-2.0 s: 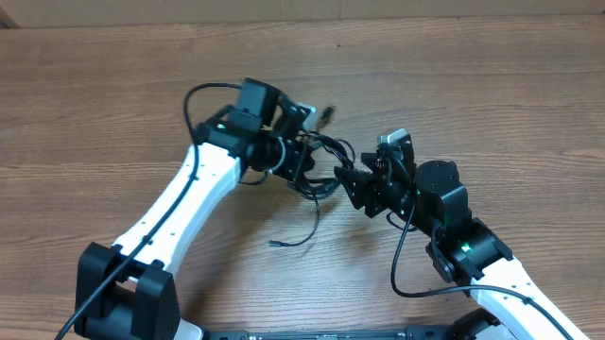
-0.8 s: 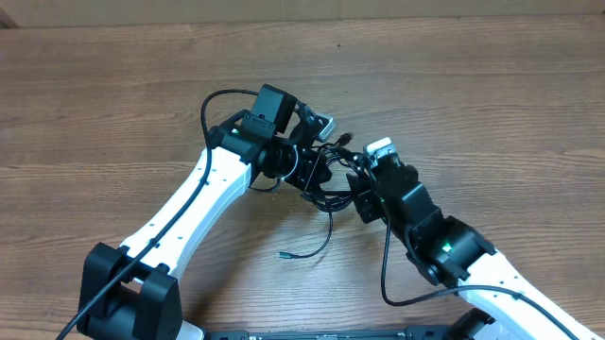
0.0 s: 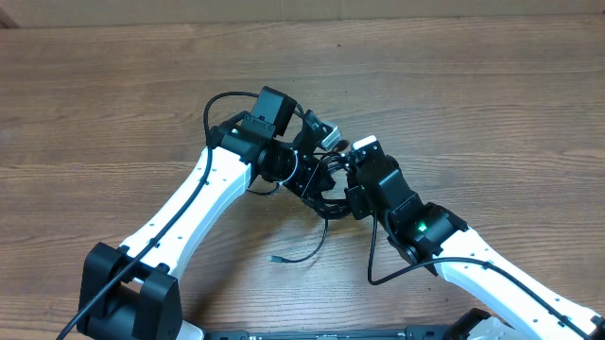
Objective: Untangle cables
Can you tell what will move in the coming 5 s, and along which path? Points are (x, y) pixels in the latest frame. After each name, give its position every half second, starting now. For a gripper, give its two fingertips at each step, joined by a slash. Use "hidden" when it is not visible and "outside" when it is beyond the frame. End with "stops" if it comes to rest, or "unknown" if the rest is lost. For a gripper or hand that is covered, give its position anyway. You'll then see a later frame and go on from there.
black cable bundle: (328, 192) (337, 188) (339, 185) (331, 177) (316, 169) (312, 167) (297, 151) (293, 156) (290, 161) (288, 165) (293, 171)
robot's left gripper: (332, 184)/(332, 184) (335, 171)/(336, 171) (340, 168)/(344, 168) (341, 157)/(342, 157) (329, 148)/(329, 148) (318, 144)/(318, 144) (294, 133)/(295, 133) (279, 139)/(279, 139) (285, 146)/(285, 146) (291, 153)/(292, 153) (313, 160)/(313, 160)
robot's right gripper: (353, 176)/(363, 172) (361, 178)/(362, 178) (360, 186)/(360, 186) (341, 182)/(342, 182) (317, 186)/(317, 186) (326, 190)/(327, 189) (349, 187)/(363, 182) (326, 181)/(344, 163) (307, 180)/(327, 155) (324, 166)/(345, 144) (340, 162)/(360, 147)

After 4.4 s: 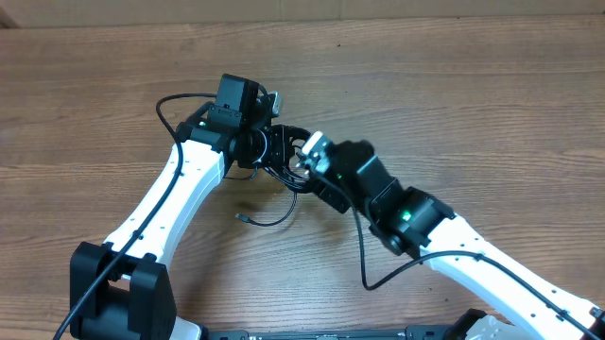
black cable bundle: (287, 164) (292, 170) (297, 175) (302, 180) (296, 163) (294, 160) (296, 163) (296, 164) (296, 164) (299, 169) (301, 172)
robot's left gripper: (291, 152)/(291, 152) (311, 158)/(311, 158) (314, 161)/(314, 161) (302, 160)/(302, 160) (275, 146)/(275, 146) (284, 148)/(284, 148) (287, 149)/(288, 149) (286, 150)/(286, 150) (275, 146)/(276, 146) (288, 153)/(288, 153) (289, 153)/(289, 153)
robot's right gripper: (318, 171)/(338, 148) (340, 161)/(360, 145) (347, 165)/(350, 163) (331, 188)/(331, 188) (315, 223)/(316, 222) (336, 183)/(352, 168) (314, 193)/(314, 193) (305, 228)/(305, 228) (334, 207)/(351, 195) (337, 175)/(351, 167) (320, 185)/(328, 177)

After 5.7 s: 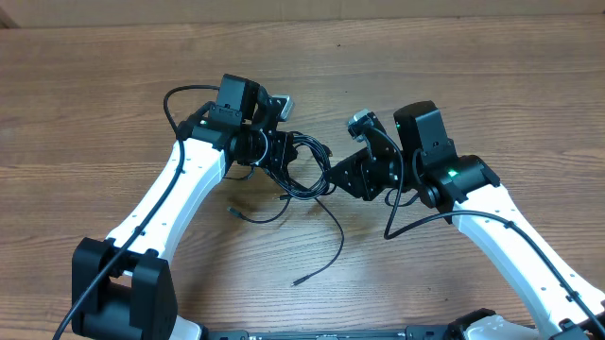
black cable bundle: (302, 175) (302, 174) (304, 174) (305, 174) (305, 174) (307, 174) (306, 171) (293, 165) (289, 166) (290, 165) (296, 166)
robot's left gripper: (294, 154)/(294, 154) (298, 153)/(298, 153) (299, 153)/(300, 153) (300, 153)/(300, 153) (300, 153)/(300, 153) (302, 153)/(302, 153) (305, 151)/(306, 151) (269, 149)/(271, 148) (267, 151)/(268, 150) (263, 153)/(263, 153) (277, 146)/(277, 146)
robot's right gripper: (328, 176)/(338, 168) (326, 188)/(331, 185) (330, 186)/(336, 182) (341, 170)/(347, 167) (332, 178)/(334, 177) (333, 179)/(337, 177) (331, 180)/(331, 180) (328, 182)/(328, 182) (330, 182)/(330, 182) (332, 173)/(329, 164) (335, 152)/(353, 133)

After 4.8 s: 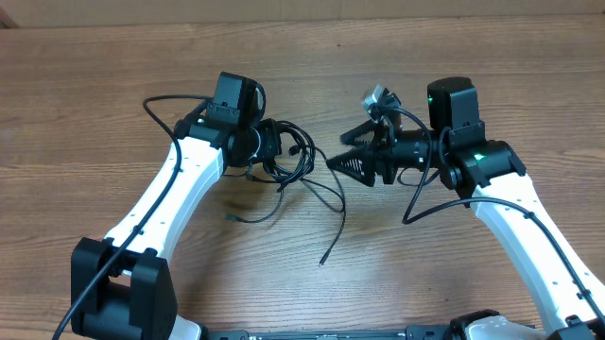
black cable bundle: (292, 163) (302, 171) (302, 170) (302, 169) (297, 172) (297, 177) (297, 178) (307, 162) (296, 154) (292, 160) (288, 166)
robot's left gripper: (275, 147)/(275, 147) (290, 147)/(291, 147) (286, 146)/(286, 146) (271, 149)/(273, 148) (279, 150)/(279, 150) (272, 157)/(272, 157) (268, 161)/(268, 160) (288, 146)/(288, 146) (280, 144)/(285, 136) (250, 179)/(275, 147) (231, 173)/(260, 149)
robot's right gripper: (331, 160)/(344, 138) (311, 172)/(329, 154) (335, 175)/(335, 175) (351, 185)/(352, 185) (338, 154)/(338, 154) (368, 137)/(368, 137) (388, 155)/(397, 158) (373, 155)/(391, 160) (351, 164)/(371, 158) (347, 165)/(371, 157) (346, 163)/(371, 154)

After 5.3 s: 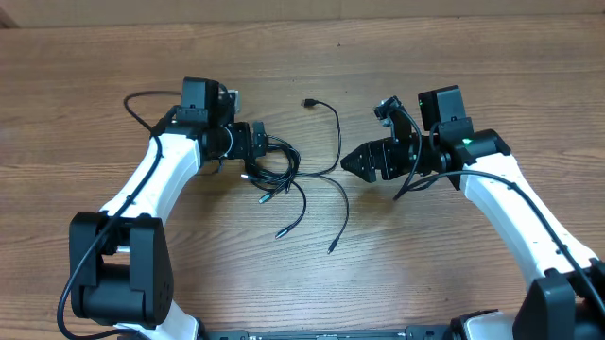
black cable bundle: (285, 169) (285, 169) (285, 170) (293, 159) (298, 136) (307, 141) (321, 162) (316, 151) (314, 114) (286, 125) (292, 127)
robot's left gripper: (228, 144)/(267, 142) (249, 112)/(275, 138) (262, 134)/(278, 160) (281, 138)/(283, 143) (277, 120)/(277, 120) (259, 123)/(259, 123) (297, 144)/(297, 144) (290, 127)/(290, 127) (276, 101)/(277, 101) (259, 144)/(260, 143) (268, 150)/(268, 150)
robot's right gripper: (345, 164)/(370, 156) (344, 166)/(371, 157) (343, 165)/(371, 156) (342, 165)/(371, 156) (342, 163)/(364, 161) (342, 188)/(355, 183) (354, 198)/(361, 186) (352, 187)/(360, 171) (347, 188)/(350, 171) (337, 166)/(346, 165) (312, 150)/(325, 150)

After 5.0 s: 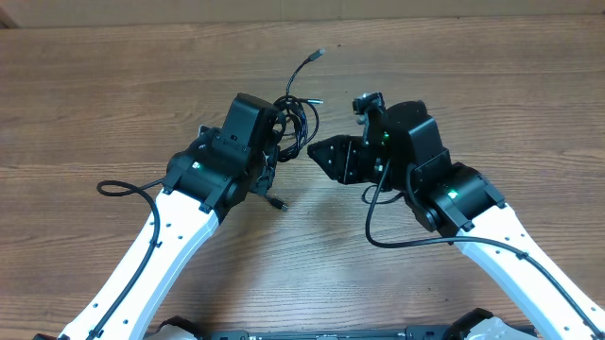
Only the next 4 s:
black cable bundle: (292, 127) (290, 127) (285, 128) (275, 130) (277, 130) (290, 133) (296, 134) stops
robot's left gripper: (268, 150)/(268, 150) (268, 148)/(269, 148) (269, 149)/(269, 149) (249, 141)/(249, 141) (255, 133)/(255, 132) (270, 132)/(271, 131) (272, 131)/(272, 131) (274, 128)/(274, 128) (278, 129)/(278, 128)
robot's right gripper: (312, 150)/(325, 150) (300, 149)/(313, 147) (305, 152)/(305, 152) (304, 193)/(304, 193) (302, 176)/(308, 169) (300, 155)/(309, 153) (312, 153)/(320, 156) (312, 150)/(319, 154) (306, 149)/(312, 154)

